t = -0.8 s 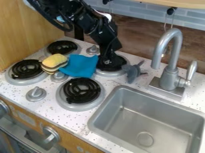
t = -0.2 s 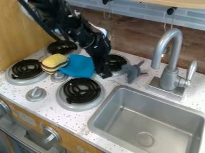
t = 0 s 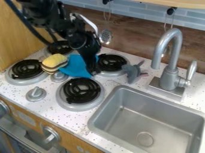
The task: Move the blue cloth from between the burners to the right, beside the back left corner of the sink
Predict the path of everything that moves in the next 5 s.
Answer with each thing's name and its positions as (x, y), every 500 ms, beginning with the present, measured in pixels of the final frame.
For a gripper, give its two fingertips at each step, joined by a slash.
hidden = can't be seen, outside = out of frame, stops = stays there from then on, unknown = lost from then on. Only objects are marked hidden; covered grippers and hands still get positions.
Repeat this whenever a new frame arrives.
blue cloth: (80, 66) (80, 66) (80, 66) (80, 66) (80, 66) (80, 66) (81, 67) (84, 68) (101, 71) (106, 74) (109, 78)
black robot gripper: (95, 75)/(91, 72) (89, 63)/(85, 61) (94, 61)/(91, 60) (86, 60)/(83, 59) (79, 67)/(76, 66) (79, 73)/(76, 71) (79, 74)/(76, 72) (83, 76)/(80, 74) (105, 81)/(102, 79) (110, 86)/(106, 83) (115, 87)/(112, 83)

